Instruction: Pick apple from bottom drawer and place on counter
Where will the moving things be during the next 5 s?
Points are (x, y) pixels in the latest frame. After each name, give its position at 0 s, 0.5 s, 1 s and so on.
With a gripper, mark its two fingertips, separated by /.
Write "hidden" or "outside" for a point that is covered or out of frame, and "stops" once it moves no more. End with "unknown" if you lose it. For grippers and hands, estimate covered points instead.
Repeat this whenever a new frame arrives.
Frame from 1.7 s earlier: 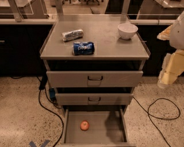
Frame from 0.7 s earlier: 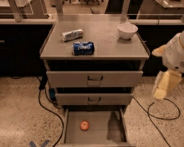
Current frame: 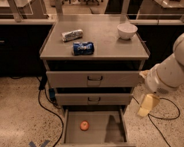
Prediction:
white robot gripper with yellow fingers: (139, 117)/(140, 73) (129, 125)/(133, 83) (124, 133)/(129, 93) (120, 138)/(126, 100) (113, 140)/(120, 105) (109, 141)/(117, 108) (107, 142)/(114, 110) (101, 143)/(109, 112) (91, 142)/(99, 113) (92, 143)/(100, 114) (91, 143)/(99, 116)

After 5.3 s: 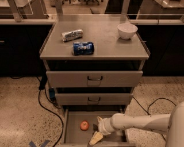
white robot gripper with yellow fingers: (91, 144)/(97, 117) (86, 144)/(92, 118) (82, 143)/(87, 117) (81, 143)/(87, 117) (81, 143)/(86, 118) (81, 143)/(86, 118) (81, 143)/(86, 118) (82, 143)/(88, 119) (83, 144)/(88, 120) (82, 144)/(86, 119) (81, 142)/(85, 117)

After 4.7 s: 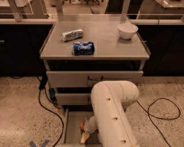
white robot gripper with yellow fingers: (82, 143)/(86, 118) (81, 141)/(84, 117) (80, 140)/(83, 117) (80, 140)/(83, 117) (79, 137)/(82, 118) (79, 134)/(81, 120) (79, 134)/(81, 120) (79, 135)/(81, 119) (79, 138)/(83, 116) (80, 139)/(83, 116) (81, 137)/(84, 117)

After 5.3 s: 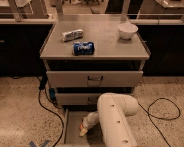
red apple: (84, 126) (84, 126) (84, 126) (84, 126) (84, 126) (85, 125) (87, 123) (88, 121) (88, 118) (88, 116) (87, 114)
white robot gripper with yellow fingers: (81, 136)/(83, 118) (81, 133)/(82, 120) (81, 133)/(82, 121) (81, 133)/(82, 121) (81, 132)/(83, 121) (82, 131)/(84, 119) (84, 129)/(85, 117) (84, 128)/(86, 116) (85, 126)/(86, 112) (84, 123)/(86, 109) (83, 121)/(85, 107)

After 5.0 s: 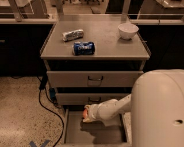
red apple: (87, 114) (85, 109) (84, 107) (82, 106) (78, 103) (78, 99) (77, 96) (80, 82) (85, 72) (85, 68) (89, 57)
white robot gripper with yellow fingers: (83, 121)/(85, 107) (81, 117)/(82, 102) (79, 115)/(80, 99) (77, 114)/(78, 98) (74, 112)/(74, 94) (73, 109)/(73, 91) (72, 107)/(72, 88) (75, 93)/(75, 73) (80, 84)/(80, 62) (81, 80)/(80, 58) (85, 69)/(83, 48)

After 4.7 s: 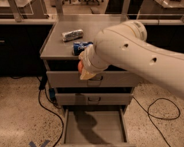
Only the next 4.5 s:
red apple: (85, 66) (91, 53) (99, 44) (106, 40) (109, 41) (111, 44) (111, 47) (111, 48) stops
white robot gripper with yellow fingers: (81, 78)/(79, 57) (87, 65)/(85, 43) (96, 56)/(93, 36) (103, 51)/(100, 33) (106, 51)/(104, 34) (107, 53)/(106, 37) (107, 55)/(106, 40) (107, 57)/(107, 39) (108, 59)/(107, 36) (110, 62)/(108, 33)

